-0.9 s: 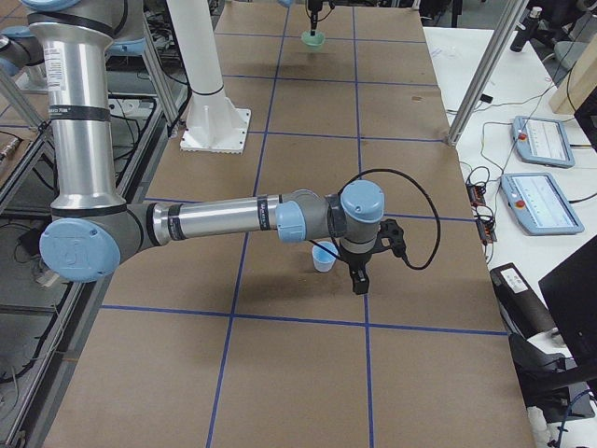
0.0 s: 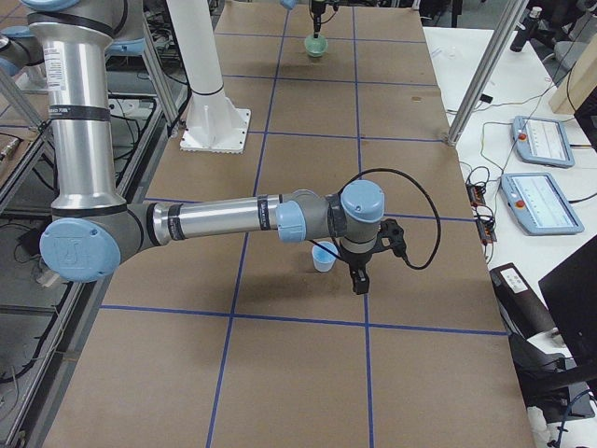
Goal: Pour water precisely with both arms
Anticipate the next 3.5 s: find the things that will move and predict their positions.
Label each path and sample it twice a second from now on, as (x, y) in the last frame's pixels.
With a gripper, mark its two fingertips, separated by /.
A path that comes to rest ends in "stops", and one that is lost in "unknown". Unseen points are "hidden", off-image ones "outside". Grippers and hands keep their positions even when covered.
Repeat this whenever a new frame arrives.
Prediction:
robot's left gripper: (316, 39)/(316, 40) (318, 36)/(320, 42) (322, 33)/(323, 40) (335, 26)/(334, 34) outside/(346, 7) outside outside/(335, 0) outside/(335, 0)
robot's right gripper: (348, 259)/(357, 290) (348, 259)/(357, 290) (347, 260)/(356, 291) (344, 263)/(352, 294) (340, 267)/(347, 298) (334, 259)/(338, 291) (331, 260)/(333, 292) (330, 263)/(332, 295)

